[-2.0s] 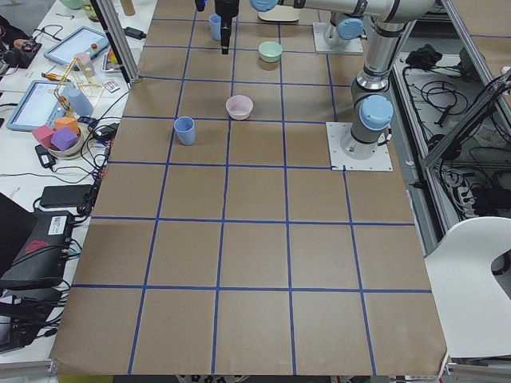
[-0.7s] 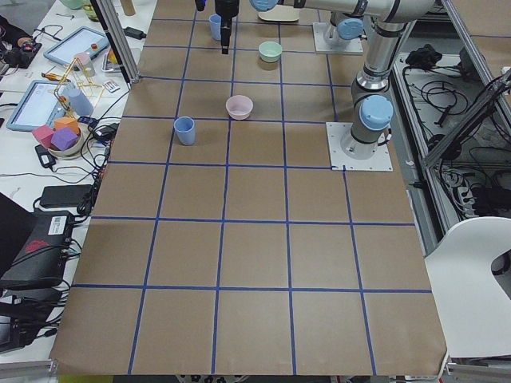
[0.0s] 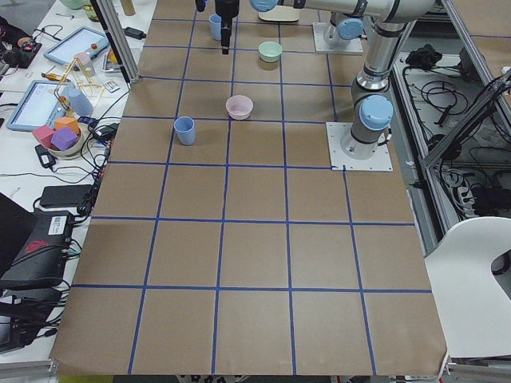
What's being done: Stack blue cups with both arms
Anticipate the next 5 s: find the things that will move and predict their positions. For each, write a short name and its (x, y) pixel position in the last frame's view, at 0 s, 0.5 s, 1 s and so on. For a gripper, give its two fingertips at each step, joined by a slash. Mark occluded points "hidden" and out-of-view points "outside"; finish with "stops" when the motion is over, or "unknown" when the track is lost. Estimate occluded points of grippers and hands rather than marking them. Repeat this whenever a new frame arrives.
blue cup: (185, 131) (185, 131) (185, 131) (185, 131) (185, 131) (185, 131) (185, 126) (186, 118) (194, 105) (217, 82) (237, 69)
robot's left gripper: (225, 55)/(227, 40) (226, 56)/(227, 41) (223, 60)/(224, 45) (214, 76)/(215, 61) (190, 106)/(194, 91) (184, 124)/(189, 109) (185, 125)/(189, 116) (186, 120)/(186, 119) (192, 90)/(192, 90) (216, 62)/(216, 61) (239, 61)/(239, 60)
robot's right gripper: outside outside outside outside outside (221, 7)/outside (212, 7)/outside (214, 10)/outside (216, 18)/(215, 8) (216, 23)/(215, 14) (217, 21)/(217, 21)

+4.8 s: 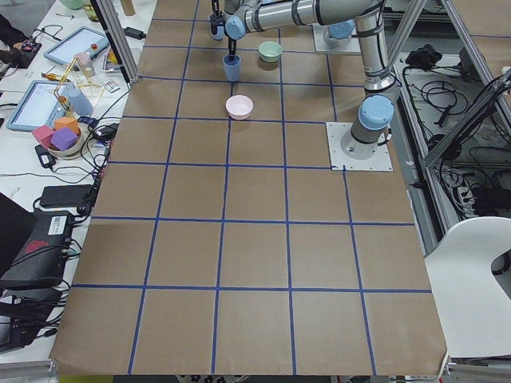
blue cup: (232, 68) (247, 70) (258, 71) stops
blue cup: (216, 27) (214, 20) (215, 13) (220, 8) hidden hidden (245, 40) (248, 46) (252, 49) (255, 51) (258, 53)
robot's left gripper: (231, 60)/(231, 59) (248, 61)/(248, 60) (257, 65)/(257, 63) (243, 66)/(241, 54) (221, 70)/(219, 55) (220, 63)/(218, 46) (225, 51)/(224, 34) (227, 57)/(226, 41) stops
robot's right gripper: (217, 23)/(217, 19) (217, 16)/(216, 16) (214, 7)/(214, 7) (221, 3)/(221, 2) (229, 8)/(229, 8) (238, 21)/(238, 21) (244, 33)/(244, 32) (249, 44)/(249, 43) (251, 45)/(251, 45) (255, 47)/(255, 46) (257, 49)/(257, 48)

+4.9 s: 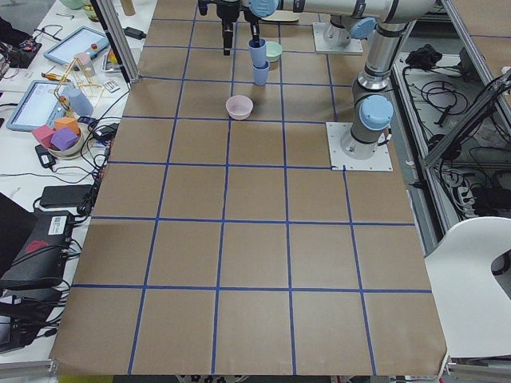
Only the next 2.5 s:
blue cup: (258, 53) (259, 60) (260, 63) stops
robot's right gripper: (257, 49)/(257, 48) (256, 50)/(256, 48) (246, 41)/(246, 30) (236, 14)/(237, 4) outside outside

